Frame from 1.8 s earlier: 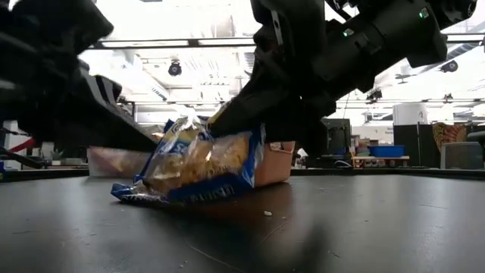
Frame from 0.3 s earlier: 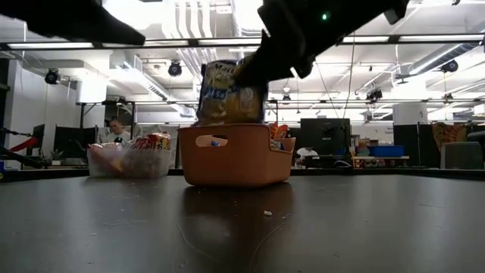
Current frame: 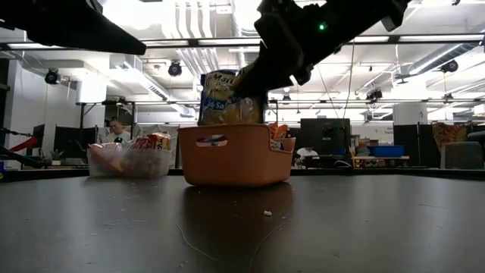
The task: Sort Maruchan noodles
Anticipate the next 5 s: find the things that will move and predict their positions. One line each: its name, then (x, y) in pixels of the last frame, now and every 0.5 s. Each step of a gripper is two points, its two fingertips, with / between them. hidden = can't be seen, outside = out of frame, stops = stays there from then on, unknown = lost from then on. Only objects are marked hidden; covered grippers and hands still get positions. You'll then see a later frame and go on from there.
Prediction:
blue and yellow ramen packet: (232, 107) (229, 112) (228, 121) (234, 123) (249, 134) (252, 136) stops
blue and yellow ramen packet: hidden hidden hidden hidden hidden hidden hidden hidden hidden (66, 178) (226, 180)
left gripper: (143, 53)/(145, 48) (149, 56)/(152, 50) (149, 55)/(152, 49) (146, 49)/(149, 43) (131, 33)/(135, 28) outside outside outside outside outside (70, 129)/(80, 121)
right gripper: (234, 94)/(231, 88) (233, 99)/(230, 93) (234, 99)/(230, 93) (232, 90)/(229, 85) (238, 87)/(229, 79) (243, 70)/(233, 58) (243, 68)/(233, 56) (243, 68)/(233, 56) (243, 68)/(233, 56) (244, 69)/(234, 57) (246, 72)/(236, 61)

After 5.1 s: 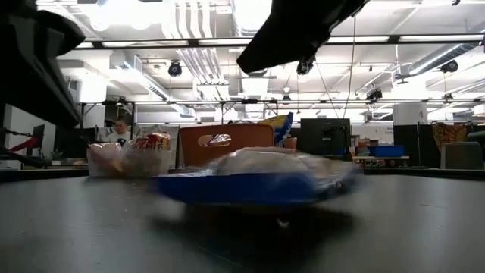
blue and yellow ramen packet: (258, 180) (338, 176) (338, 176) (338, 176) (338, 176) (334, 180) (332, 182) (330, 176) (283, 134) (285, 123) (260, 126)
left gripper: (70, 129)/(80, 121) (108, 126)/(119, 117) (127, 126)/(137, 117) (133, 126)/(143, 115) (130, 124)/(141, 113) (132, 118)/(143, 107) (145, 102)/(154, 93) (174, 72)/(181, 67) (201, 59)/(206, 49) (244, 97)/(242, 82) (236, 93)/(236, 80)
right gripper: (246, 73)/(236, 61) (311, 92)/(305, 86) (343, 79)/(335, 73) (355, 100)/(337, 89) (355, 143)/(320, 124) (332, 173)/(307, 147) (319, 190)/(302, 165) (303, 172)/(297, 163) (253, 86)/(252, 78) (260, 60)/(261, 53) (266, 24)/(258, 17)

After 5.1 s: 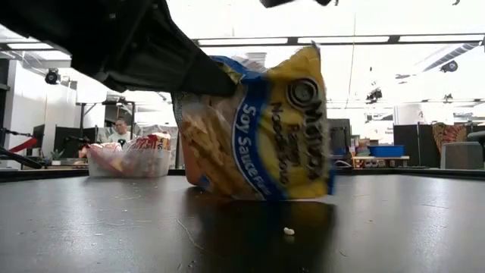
blue and yellow ramen packet: hidden hidden hidden hidden (255, 136) (254, 136) (252, 136) (248, 136) stops
blue and yellow ramen packet: (254, 127) (244, 103) (232, 93) (220, 82) (222, 85) (232, 107) (231, 121) (228, 124) (226, 125) stops
left gripper: (233, 91)/(233, 79) (233, 55)/(238, 46) (226, 42)/(231, 34) (219, 29)/(223, 22) (213, 25)/(217, 19) (207, 25)/(210, 19) (201, 32)/(205, 27) (199, 62)/(203, 57) (196, 82)/(200, 78) (191, 88)/(195, 84) (187, 94)/(190, 89)
right gripper: (268, 7)/(261, 1) (311, 50)/(302, 44) (279, 52)/(272, 45) (247, 54)/(242, 47) (236, 65)/(232, 59) (242, 88)/(239, 82) (241, 102)/(238, 94) (239, 105)/(237, 98) (237, 107)/(236, 100) stops

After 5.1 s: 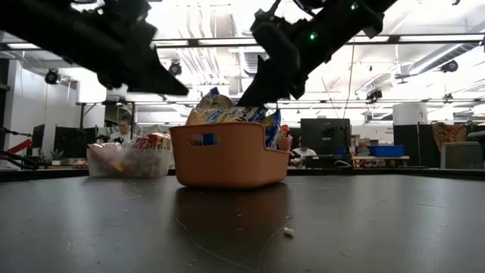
left gripper: (186, 95)/(189, 90) (151, 82)/(154, 76) (127, 72)/(129, 65) stops
right gripper: (239, 108)/(236, 104) (272, 82)/(269, 77) (307, 73)/(304, 67) (343, 68)/(340, 64) (371, 61)/(368, 57) (395, 42)/(392, 37) (398, 46)/(395, 42) (396, 58)/(393, 54) (394, 67)/(391, 63) stops

